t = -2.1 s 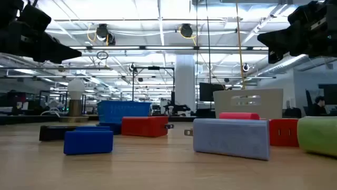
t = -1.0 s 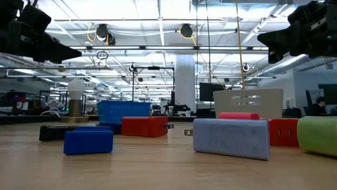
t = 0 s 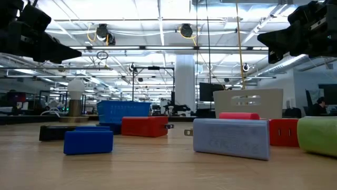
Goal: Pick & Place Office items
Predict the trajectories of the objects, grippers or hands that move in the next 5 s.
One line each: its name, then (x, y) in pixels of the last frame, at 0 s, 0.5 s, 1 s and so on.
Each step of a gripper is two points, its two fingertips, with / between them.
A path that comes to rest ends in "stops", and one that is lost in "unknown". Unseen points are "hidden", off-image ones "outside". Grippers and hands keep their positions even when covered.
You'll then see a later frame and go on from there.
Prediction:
robot's left gripper: (81, 54)/(80, 54) (81, 54)/(80, 54) (79, 17)/(79, 15) (84, 24)/(84, 23) (99, 51)/(99, 51) (101, 58)/(101, 58) (102, 60)/(102, 60) (101, 71)/(101, 71) stops
robot's right gripper: (258, 47)/(258, 47) (258, 44)/(258, 44) (258, 43)/(258, 43) (258, 40)/(258, 40) (257, 46)/(257, 46) (256, 52)/(256, 52) (256, 51)/(256, 51) (259, 67)/(259, 67) (257, 69)/(257, 69) (271, 57)/(264, 73) (278, 56)/(267, 68)

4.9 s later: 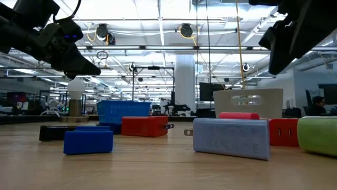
red charger with two prongs: (285, 132) (285, 132) (285, 132) (282, 127) (278, 114) (274, 98) (253, 31) (254, 27) (262, 45) (255, 77) (251, 103)
robot's left gripper: (101, 72)/(101, 71) (100, 75)/(99, 74) (100, 75)/(99, 74) (100, 75)/(99, 74) (99, 75)/(99, 75) stops
robot's right gripper: (278, 51)/(266, 65) (276, 85)/(265, 91) (282, 90)/(263, 98) (287, 107)/(266, 111) (288, 120)/(269, 120) (279, 108)/(265, 108) outside/(237, 17) (266, 24)/(255, 38) (260, 34)/(253, 46) (247, 72)/(247, 74) (253, 101)/(253, 98)

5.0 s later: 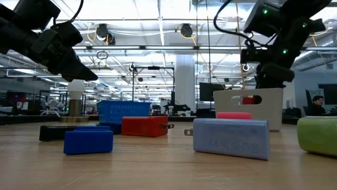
robot's left gripper: (98, 78)/(98, 77) (98, 77)/(97, 77) (97, 78)/(97, 77) (98, 78)/(98, 77) (101, 72)/(101, 72) (105, 62)/(105, 62) (90, 63)/(90, 62) (111, 86)/(111, 85) (130, 92)/(117, 93) (134, 110)/(107, 116) (136, 113)/(111, 115)
robot's right gripper: (253, 101)/(253, 98) (258, 110)/(256, 106) (249, 88)/(249, 88) (247, 39)/(247, 44) (256, 38)/(256, 38) (256, 41)/(256, 41) (257, 40)/(257, 40) (256, 39)/(256, 39) (256, 43)/(256, 43) (256, 46)/(256, 46) (256, 46)/(256, 46)

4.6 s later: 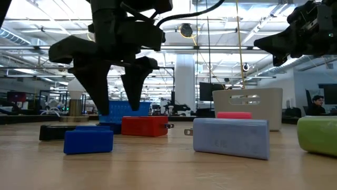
dark blue charger: (110, 129) (113, 122) (116, 115) (115, 114) (113, 112) (116, 88) (120, 21) (101, 33) (89, 41) hidden hidden
robot's left gripper: (135, 110)/(107, 115) (136, 112)/(110, 115) (131, 122)/(104, 126) (129, 122)/(106, 126) (112, 124)/(100, 126) (120, 104)/(114, 104) (119, 22)/(116, 20) (96, 40)/(94, 37) (96, 56)/(95, 54) (101, 63)/(102, 61) (122, 93)/(123, 93)

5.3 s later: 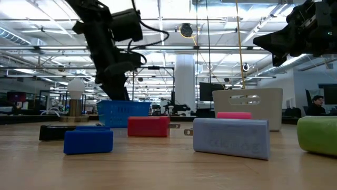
robot's left gripper: (124, 108)/(125, 108) (126, 109)/(128, 109) (122, 50)/(122, 45) (103, 33)/(103, 33) (93, 42)/(93, 42) (89, 55)/(89, 55) (88, 58)/(88, 57) (89, 55)/(89, 54) (88, 47)/(88, 47) (87, 50)/(86, 50) (86, 52)/(86, 51)
robot's right gripper: (255, 44)/(255, 44) (255, 45)/(255, 45) (255, 46)/(255, 46) (255, 46)/(255, 46) (254, 50)/(254, 50) (254, 50)/(254, 50) (254, 51)/(254, 51) (250, 42)/(250, 42) (238, 42)/(238, 42) (234, 55)/(227, 58) (246, 80)/(224, 76)

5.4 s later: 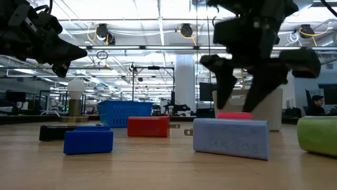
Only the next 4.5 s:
small purple and white charger: hidden hidden hidden hidden hidden hidden hidden hidden (264, 33) (256, 39)
robot's right gripper: (242, 107)/(222, 102) (246, 118)/(226, 113) (244, 116)/(228, 112) (249, 108)/(231, 103) (250, 111)/(234, 107) (250, 115)/(237, 112) (243, 83)/(231, 84) (258, 1)/(247, 8) (265, 26)/(259, 30) (258, 29)/(255, 33)

